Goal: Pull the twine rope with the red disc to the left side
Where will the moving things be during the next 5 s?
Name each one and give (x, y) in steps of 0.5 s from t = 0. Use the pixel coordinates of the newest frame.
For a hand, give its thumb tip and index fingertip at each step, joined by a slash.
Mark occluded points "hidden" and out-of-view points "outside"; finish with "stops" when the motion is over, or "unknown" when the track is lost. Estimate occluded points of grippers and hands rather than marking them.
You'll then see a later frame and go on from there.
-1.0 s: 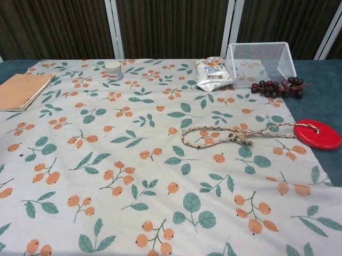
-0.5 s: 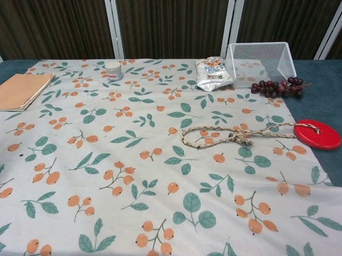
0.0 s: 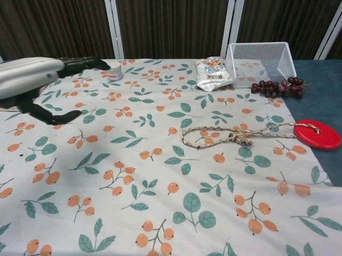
red disc: (317, 134) (317, 134) (317, 134) (317, 134) (313, 135) (296, 137) (272, 136) (150, 132) (42, 130) (22, 132) (22, 132)
knotted twine rope: (242, 135) (242, 135) (242, 135) (242, 135) (236, 137) (217, 141) (192, 131) (88, 120) (14, 124) (12, 113) (19, 103)
robot hand: (81, 113)/(110, 68) (158, 136)/(192, 101) (176, 148)/(209, 120) (170, 155)/(197, 138) (161, 150)/(177, 142) (150, 144)/(151, 140) (129, 124)/(126, 122) (73, 99)/(71, 97) outside outside outside

